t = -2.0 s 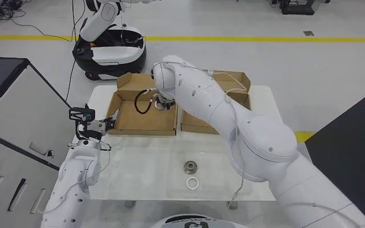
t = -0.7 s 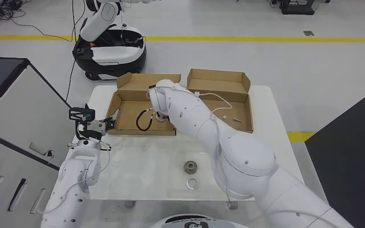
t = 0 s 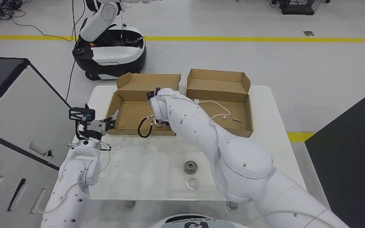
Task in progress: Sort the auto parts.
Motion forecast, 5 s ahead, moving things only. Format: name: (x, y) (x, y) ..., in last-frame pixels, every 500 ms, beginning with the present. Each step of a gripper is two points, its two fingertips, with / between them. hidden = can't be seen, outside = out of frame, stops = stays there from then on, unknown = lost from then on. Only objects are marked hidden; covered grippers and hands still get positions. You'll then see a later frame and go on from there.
white metal ring: (160, 122) hidden hidden hidden hidden hidden (172, 121) stops
robot's right gripper: (165, 121)/(166, 121) (165, 121)/(166, 121) (156, 124)/(175, 118) (151, 125)/(179, 116) (145, 122)/(173, 114) (144, 106)/(173, 104) (151, 94)/(177, 98) (151, 94)/(177, 98) (149, 93)/(175, 98) (152, 90)/(171, 100) (174, 87)/(182, 102)

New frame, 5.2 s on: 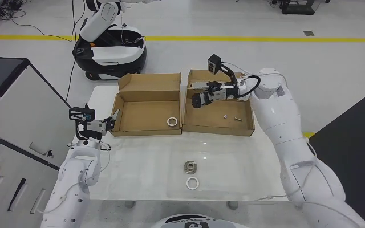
robot's left gripper: (84, 106)/(121, 111) (84, 106)/(121, 111) (84, 106)/(121, 111) (84, 106)/(121, 111) (100, 102)/(136, 113) (128, 106)/(160, 126) (135, 108)/(167, 130) (153, 108)/(179, 137) (180, 119)/(196, 154) (181, 132)/(196, 166) (182, 134)/(196, 168)
robot's right gripper: (191, 86)/(193, 104) (224, 91)/(215, 112) stops

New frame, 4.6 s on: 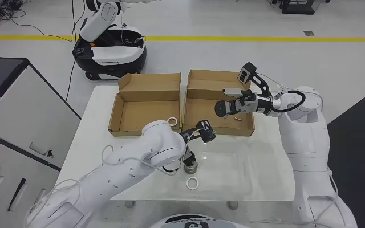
robot's left gripper: (182, 134)/(196, 168) (183, 136)/(197, 170) (190, 145)/(200, 181) (192, 149)/(197, 186) (192, 149)/(197, 186) (192, 149)/(197, 186) (192, 155)/(196, 192) (193, 165)/(194, 186) (194, 170)/(195, 186) (193, 172)/(194, 185) (193, 173)/(193, 184)

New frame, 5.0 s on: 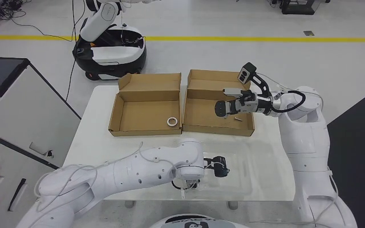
white metal ring: (193, 183) (193, 183) (193, 183) (197, 181) (200, 169) (198, 159) (194, 153) (187, 140) (171, 113) (156, 106) (153, 106)
robot's left gripper: (193, 173)/(193, 184) (192, 173)/(192, 182) (192, 175)/(192, 181) (199, 178)/(199, 179) (202, 161)/(202, 161) (201, 158)/(201, 159) (202, 151)/(202, 152) (197, 134)/(196, 135) (181, 103)/(180, 104) (163, 97)/(162, 98) (164, 98)/(163, 99)

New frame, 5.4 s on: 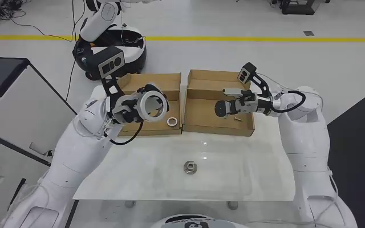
white metal ring: (153, 106) (153, 106) (138, 103) (129, 100) (139, 102) (139, 100) (147, 95) (176, 70) (174, 54) (168, 68) (161, 83)
robot's left gripper: (164, 98)/(163, 99) (164, 98)/(163, 99) (164, 98)/(163, 98) (133, 87)/(132, 88) (157, 96)/(156, 97) (152, 92)/(151, 93) (152, 92)/(151, 93) (182, 71)/(182, 71) (174, 47)/(175, 47) (160, 64)/(161, 64) (153, 84)/(154, 85)

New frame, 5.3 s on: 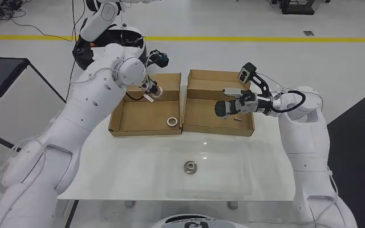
white metal ring: (157, 92) (151, 106) (155, 116) (157, 117) (157, 117) (157, 116) (157, 116) hidden hidden hidden hidden
robot's left gripper: (154, 90)/(154, 90) (147, 105)/(147, 105) (152, 115)/(152, 115) (154, 116)/(155, 116) (150, 99)/(168, 117) (156, 96)/(176, 116) (160, 101)/(179, 122) (170, 119)/(185, 146) (173, 136)/(185, 167) (180, 140)/(188, 174) (189, 145)/(194, 180)

